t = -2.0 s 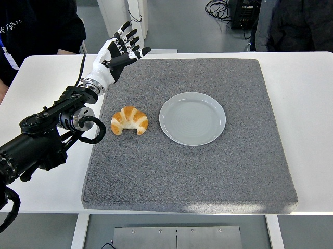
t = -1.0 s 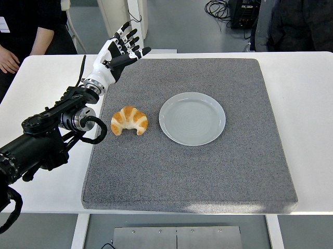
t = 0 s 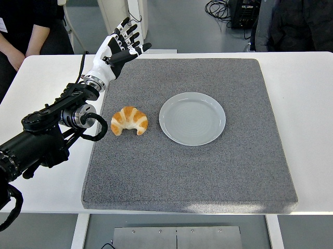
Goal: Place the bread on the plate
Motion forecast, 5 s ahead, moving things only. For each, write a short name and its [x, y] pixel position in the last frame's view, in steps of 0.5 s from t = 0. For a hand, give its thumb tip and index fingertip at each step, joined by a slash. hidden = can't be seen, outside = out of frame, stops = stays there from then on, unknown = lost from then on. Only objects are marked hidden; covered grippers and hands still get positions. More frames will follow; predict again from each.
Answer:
croissant: [129, 120] [129, 120] [129, 120] [129, 120] [129, 120] [129, 120] [129, 120] [129, 121] [124, 113] [126, 92] [123, 59]
white and black robot hand: [151, 45]/[129, 18] [159, 30]/[134, 0] [159, 56]/[152, 10] [141, 88]/[150, 41] [127, 117]/[144, 75] [126, 133]/[143, 93] [133, 134]/[148, 100] [136, 132]/[148, 110] [131, 122]/[141, 106] [133, 101]/[144, 85] [131, 68]/[143, 52]

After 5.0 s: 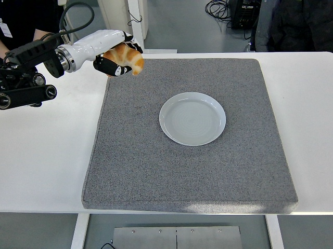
croissant: [123, 59] [136, 54] [190, 70] [208, 92] [202, 106] [192, 114] [190, 115] [189, 117] [190, 116] stops
white and black robot hand: [131, 68]/[143, 52] [144, 64]/[156, 47] [196, 80]/[211, 65] [213, 101]/[228, 87] [207, 114]/[220, 101] [197, 122]/[209, 109] [195, 123]/[207, 110] [195, 125]/[207, 111] [195, 125]/[209, 106] [195, 127]/[214, 91] [202, 101]/[211, 57]

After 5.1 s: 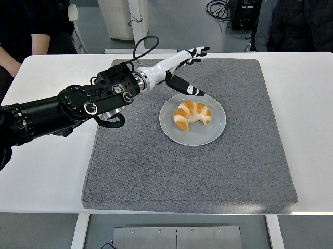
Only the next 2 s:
white and black robot hand: [204, 94]/[210, 48] [177, 59]/[165, 19] [154, 39]/[130, 11] [143, 37]/[117, 15] [138, 37]/[112, 17]

